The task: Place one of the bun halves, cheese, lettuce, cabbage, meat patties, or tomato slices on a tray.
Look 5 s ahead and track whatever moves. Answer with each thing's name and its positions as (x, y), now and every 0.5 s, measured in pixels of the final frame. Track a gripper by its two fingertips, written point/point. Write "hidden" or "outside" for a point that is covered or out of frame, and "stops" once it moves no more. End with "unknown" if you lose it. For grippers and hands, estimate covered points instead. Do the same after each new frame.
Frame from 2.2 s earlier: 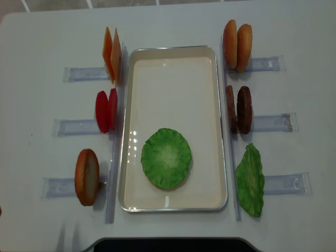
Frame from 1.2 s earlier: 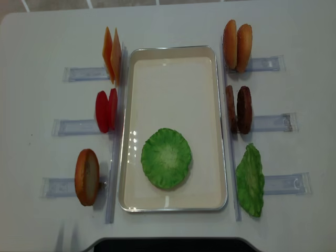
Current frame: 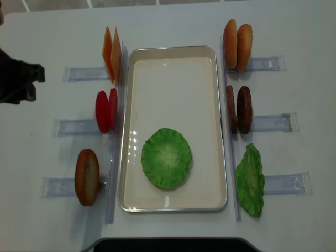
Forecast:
red tomato slice: (112, 109) (112, 109) (112, 109) (112, 109) (112, 109) (112, 109) (112, 109) (112, 109) (112, 109) (114, 105) (116, 100)
black robot gripper: (34, 100)/(18, 103) (56, 87)/(40, 89) (75, 90)/(58, 90) (113, 98)/(95, 98) (120, 101)/(101, 101) (124, 111)/(104, 110) (123, 111)/(103, 109) (117, 110)/(108, 109) (114, 111)/(109, 109) (115, 106)/(111, 105) (117, 99)/(114, 99)

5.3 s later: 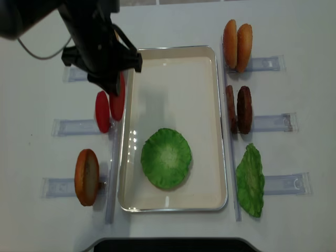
red tomato slice: (117, 97) (106, 147) (130, 127) (154, 107) (171, 114) (169, 157) (164, 166) (162, 159) (162, 158) stops
black robot gripper: (118, 96)/(115, 95) (107, 147)/(104, 147) (128, 127)/(125, 128) (149, 106)/(147, 109) (164, 112)/(163, 115) (161, 155)/(160, 158) (158, 165)/(156, 167) (156, 158)/(154, 161) (157, 157)/(155, 159) (158, 156)/(157, 159) (159, 152)/(157, 156)

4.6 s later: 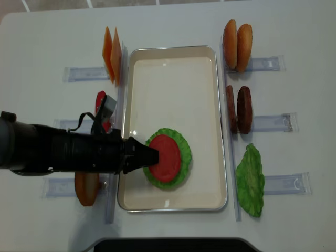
red tomato slice: (164, 158) (165, 156) (164, 151) (162, 153) (161, 154) stops
black robot gripper: (159, 156)/(157, 159) (160, 149)/(157, 154) (163, 138)/(155, 146) (160, 142)/(150, 151) (155, 143)/(146, 151) (144, 136)/(131, 139) (103, 93)/(86, 92) (67, 79)/(47, 78) (33, 98)/(13, 101) (21, 165)/(8, 183) (12, 199)/(10, 236)

